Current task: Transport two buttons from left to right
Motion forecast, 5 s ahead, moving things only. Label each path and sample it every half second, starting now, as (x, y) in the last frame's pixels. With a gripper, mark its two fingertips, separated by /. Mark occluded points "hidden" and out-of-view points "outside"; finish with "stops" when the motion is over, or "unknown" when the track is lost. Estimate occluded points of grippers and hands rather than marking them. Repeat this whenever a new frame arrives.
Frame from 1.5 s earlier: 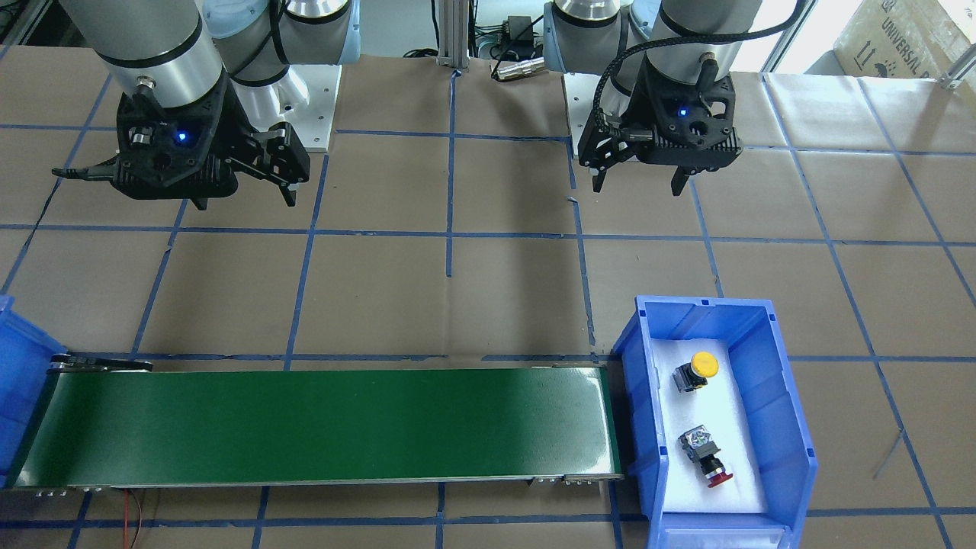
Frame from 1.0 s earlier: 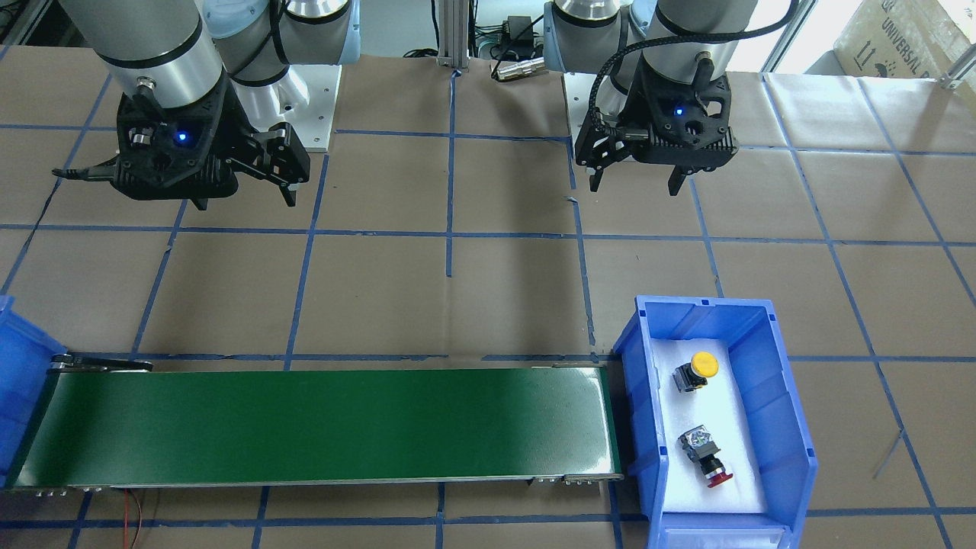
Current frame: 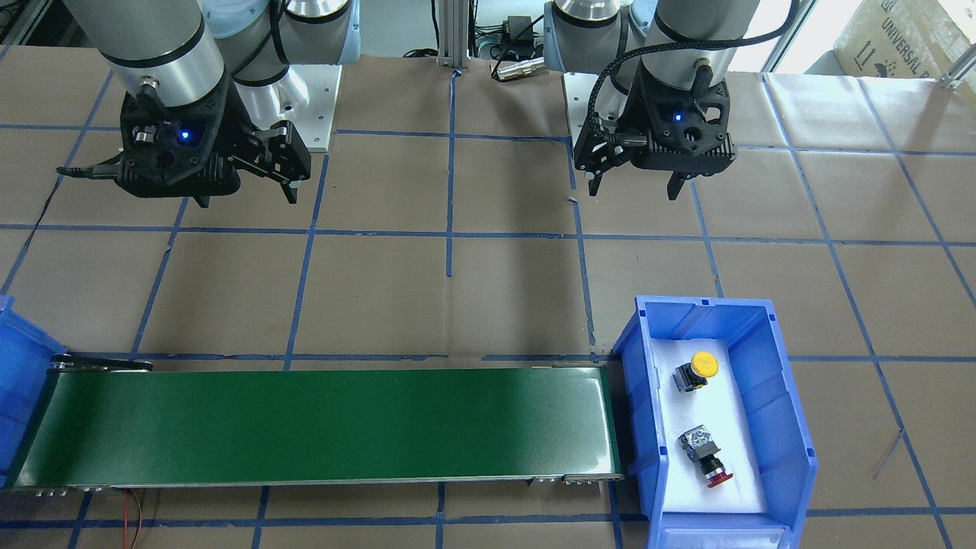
yellow push button: (697, 371) (697, 371) (697, 371) (697, 371) (699, 369) (703, 366) (708, 363) (646, 364) (584, 364) (550, 374) (543, 392)
robot's left gripper: (666, 196)/(594, 192) (691, 216)/(619, 212) (740, 304)/(674, 297) (736, 362)/(678, 357) (723, 370)/(669, 366) (715, 374)/(686, 372) (727, 354)/(702, 352) (684, 329)/(657, 329) (583, 353)/(557, 348) (560, 386)/(534, 379) (555, 404)/(530, 397)

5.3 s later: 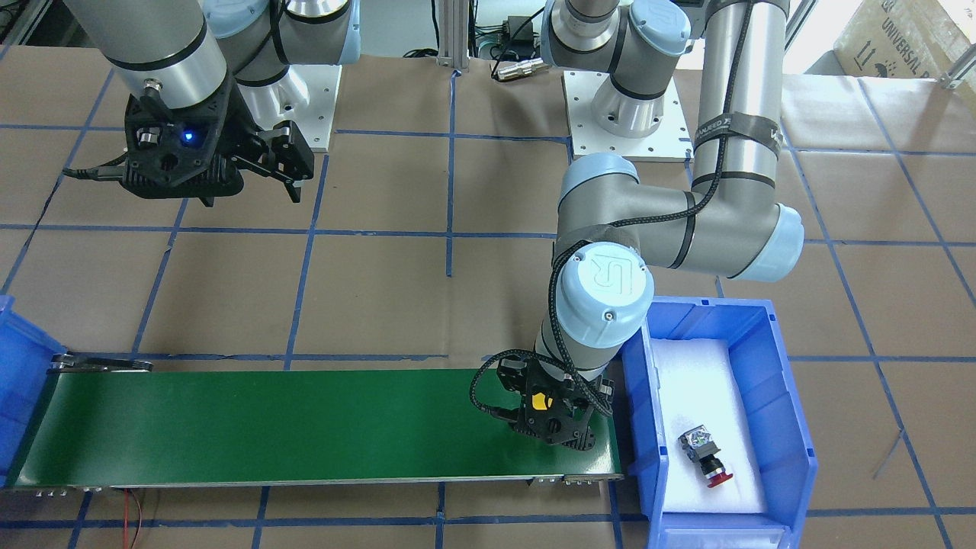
yellow push button: (538, 404) (529, 404) (520, 403) (511, 403) (502, 403) (493, 403) (485, 403) (478, 403) (466, 403) (457, 403) (449, 404)
red push button: (706, 456) (706, 456) (706, 456) (706, 456) (706, 456) (706, 456) (706, 456) (707, 456) (710, 453) (716, 412) (712, 377)
robot's left gripper: (556, 406)/(526, 398) (577, 398)/(515, 381) (633, 354)/(564, 340) (694, 323)/(623, 310) (737, 375)/(669, 356) (758, 430)/(693, 419) (750, 467)/(688, 460) (738, 470)/(681, 464) (720, 469)/(697, 466) (732, 455)/(709, 453) (727, 376)/(702, 373)

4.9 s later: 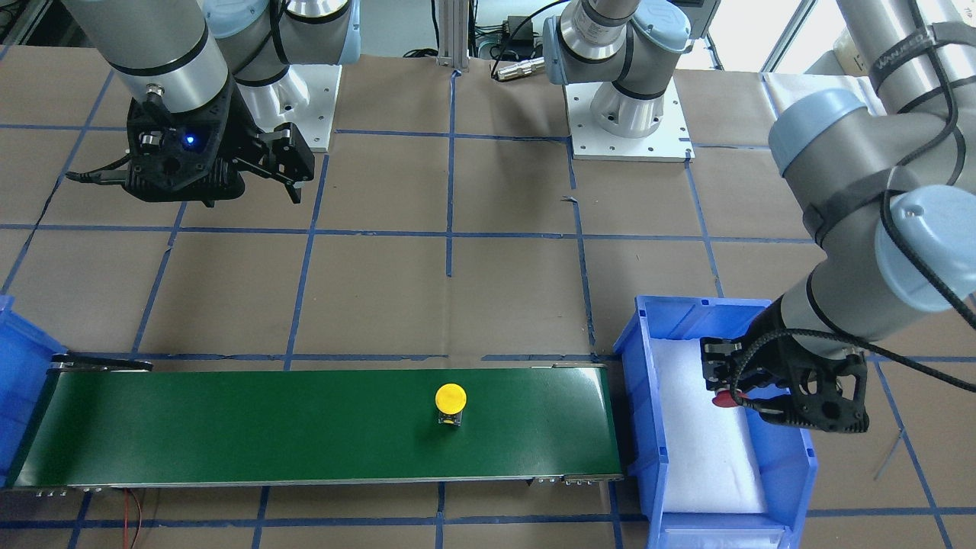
yellow push button: (450, 404) (443, 404) (435, 404) (427, 404) (417, 404) (407, 404) (398, 404) (389, 404) (378, 404) (369, 405) (359, 406)
red push button: (721, 377) (661, 380) (601, 383) (553, 389) (538, 399) (527, 405) (519, 402) (510, 401) (499, 401) (490, 402) (481, 403)
robot's left gripper: (732, 389)/(708, 386) (657, 353)/(632, 353) (585, 379)/(561, 378) (544, 410)/(521, 408) (540, 410)/(518, 407) (555, 412)/(507, 406) (579, 372)/(512, 362) (619, 252)/(542, 242) (641, 205)/(568, 197) stops

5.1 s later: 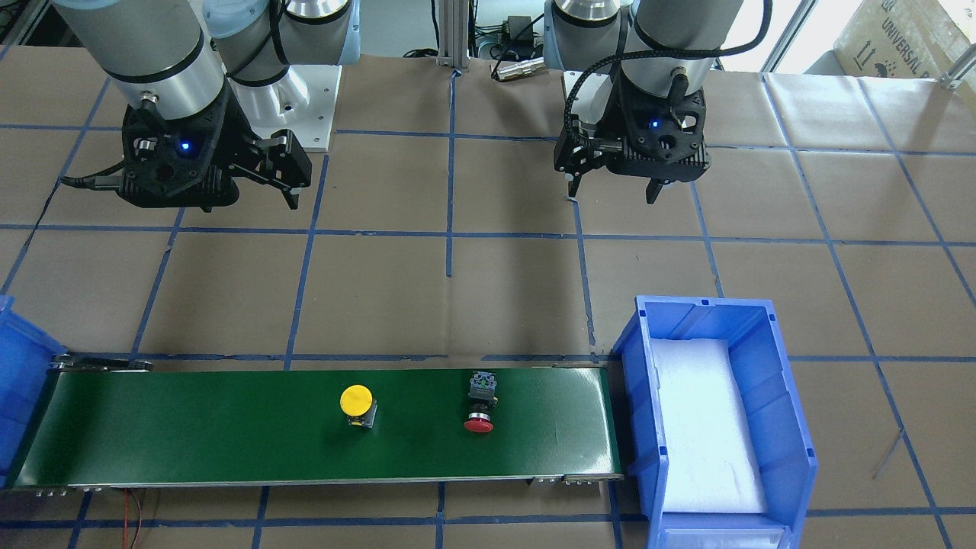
yellow push button: (358, 406) (349, 406) (341, 406) (331, 406) (320, 406) (309, 406) (299, 407) (289, 408) (281, 408) (272, 409) (261, 412)
red push button: (480, 403) (472, 403) (464, 403) (455, 403) (445, 403) (435, 403) (425, 403) (416, 403) (407, 404) (398, 404) (389, 404)
robot's right gripper: (294, 204)/(215, 206) (286, 210)/(208, 212) (270, 231)/(193, 229) (270, 232)/(194, 227) (268, 236)/(189, 241) (264, 238)/(184, 243) (259, 240)/(177, 245) (259, 240)/(178, 245) (265, 308)/(186, 314) (281, 402)/(209, 407) (292, 419)/(228, 423)

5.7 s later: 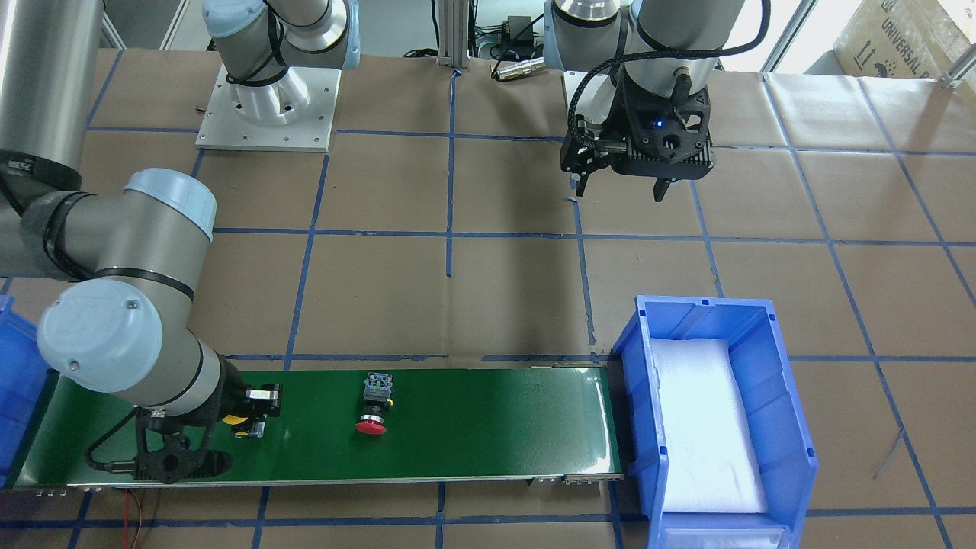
red push button: (375, 404) (366, 404) (358, 404) (348, 404) (338, 404) (329, 405) (320, 406) (310, 406) (300, 406) (291, 407) (283, 408)
robot's right gripper: (260, 414)/(234, 416) (87, 425)/(55, 428) outside outside outside outside (184, 374)/(98, 392) (283, 375)/(209, 386) (308, 390)/(239, 398) (315, 394)/(251, 393) (302, 397)/(270, 395)

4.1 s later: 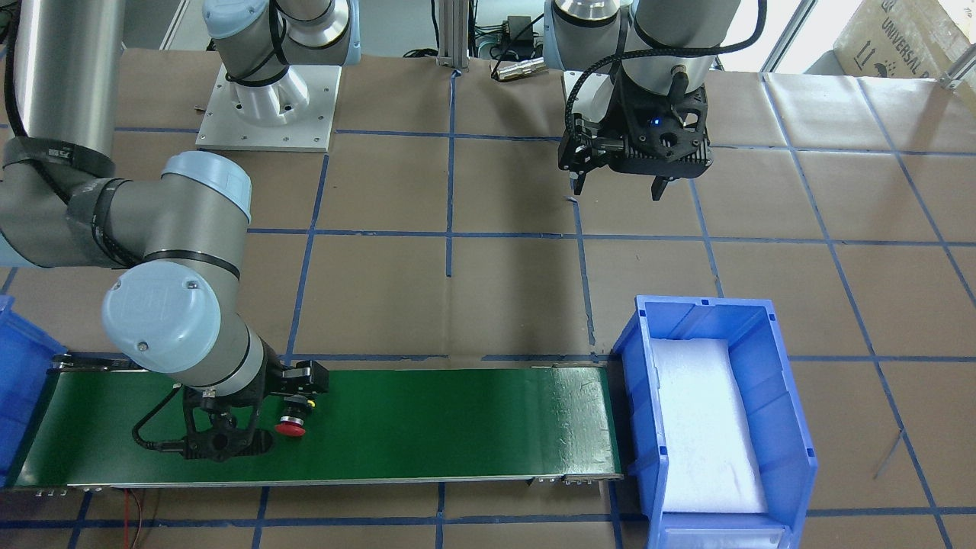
robot's right gripper: (310, 391)/(243, 396) (315, 395)/(251, 393) (299, 398)/(270, 397) (255, 417)/(225, 415) (52, 412)/(16, 411) outside outside outside outside (199, 224)/(105, 243) (257, 217)/(167, 223)

